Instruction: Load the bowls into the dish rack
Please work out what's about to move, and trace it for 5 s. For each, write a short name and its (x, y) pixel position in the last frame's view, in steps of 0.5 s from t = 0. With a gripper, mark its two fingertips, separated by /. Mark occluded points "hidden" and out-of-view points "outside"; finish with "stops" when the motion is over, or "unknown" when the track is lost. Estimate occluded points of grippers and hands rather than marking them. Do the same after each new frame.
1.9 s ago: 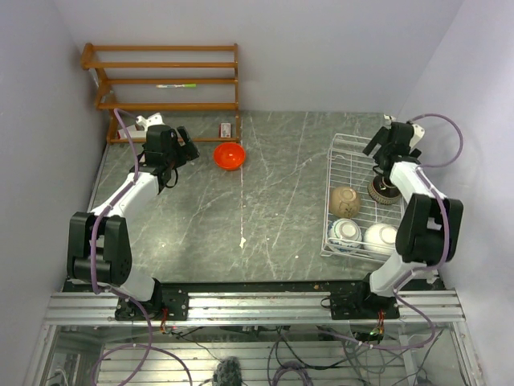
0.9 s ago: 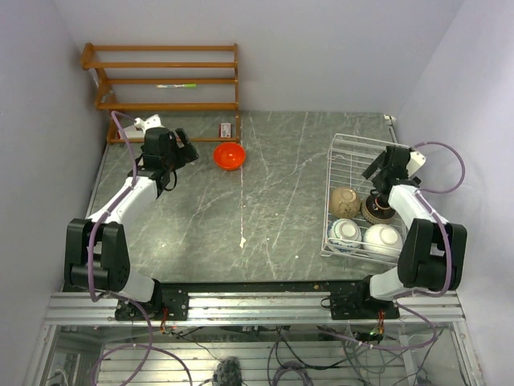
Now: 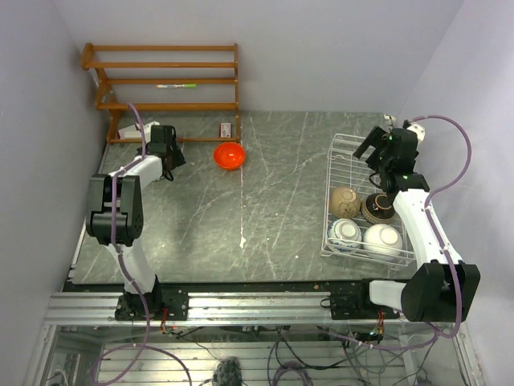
white bowl with dark stripes: (154, 171) (154, 171) (155, 175) (210, 146) (284, 137) (337, 148) (346, 159) (346, 165) (342, 168) stops
robot's left gripper: (155, 171)/(176, 162) (162, 173)/(170, 170) (166, 168)/(167, 167) (221, 136)/(222, 136) (292, 131)/(292, 130) (341, 143)/(341, 143) (350, 159)/(350, 159) (349, 162)/(349, 162) (343, 162)/(343, 162) (339, 162)/(339, 160) (333, 163)/(335, 155)
robot's right gripper: (360, 147)/(385, 163) (358, 150)/(383, 164) (354, 152)/(379, 166) (339, 149)/(361, 161) (354, 111)/(366, 122) (362, 107)/(376, 119) (364, 114)/(377, 126) (363, 127)/(377, 141) (358, 143)/(373, 158) (359, 145)/(374, 160) (359, 146)/(375, 161)

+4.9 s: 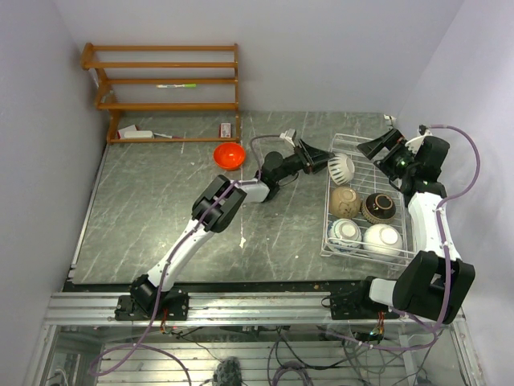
white bowl with dark stripes: (341, 168) (345, 168) (355, 167) (355, 167) (355, 167) (360, 168) (374, 170) (383, 170) stops
robot's left gripper: (334, 163)/(335, 157) (329, 163)/(334, 154) (318, 170)/(328, 161) (287, 142)/(305, 139) (230, 156)/(253, 153) (226, 155)/(250, 152) (225, 155)/(248, 153) (223, 150)/(247, 149) (226, 149)/(247, 150) (230, 159)/(249, 162) (234, 161)/(235, 161)
robot's right gripper: (359, 146)/(375, 161) (360, 148)/(376, 164) (361, 151)/(377, 167) (361, 152)/(381, 170) (354, 158)/(379, 170) (350, 162)/(375, 172) (367, 169)/(391, 181) (376, 170)/(399, 184) (363, 144)/(388, 158) (353, 144)/(377, 157) (351, 145)/(375, 158)

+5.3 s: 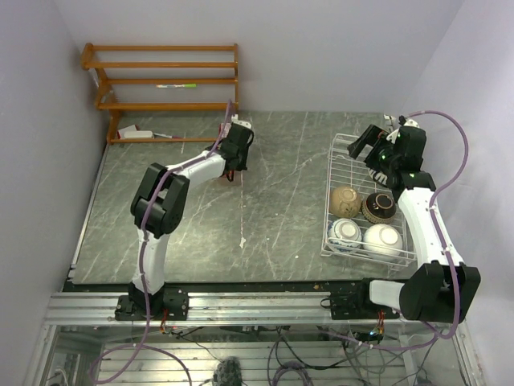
orange bowl: (227, 164) (272, 153) (310, 151) (325, 151) (325, 150) (324, 151) (322, 153) (322, 156) (332, 153) hidden hidden
robot's left gripper: (238, 164)/(239, 164) (280, 142)/(281, 142) (320, 143)/(320, 142) (326, 138)/(326, 137) (328, 139)/(328, 139) (327, 140)/(328, 140) (327, 141)/(327, 140) (324, 144)/(324, 144) (326, 145)/(325, 135) (294, 142)/(294, 124) (248, 139)/(256, 126)
robot's right gripper: (349, 147)/(373, 159) (327, 153)/(351, 159) (310, 153)/(337, 151) (317, 161)/(348, 159) (318, 157)/(350, 155) (313, 153)/(345, 150) (313, 154)/(342, 152) (315, 158)/(335, 154) (325, 153)/(346, 152) (337, 154)/(359, 155) (353, 157)/(373, 161)

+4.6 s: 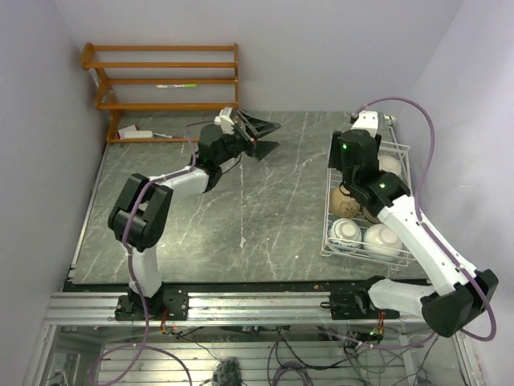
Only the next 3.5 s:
robot's left gripper: (278, 145)/(281, 127) (240, 136)/(251, 126) (222, 144)/(238, 138) (211, 150)/(231, 145) (206, 151)/(226, 147) (201, 151)/(223, 147) (199, 151)/(221, 147) (196, 149)/(220, 146)
robot's right gripper: (340, 151)/(362, 153) (359, 158)/(379, 163) (349, 165)/(368, 168) (349, 161)/(367, 163) (350, 160)/(367, 161) (346, 161)/(370, 163) (342, 159)/(369, 161) (331, 145)/(359, 149)

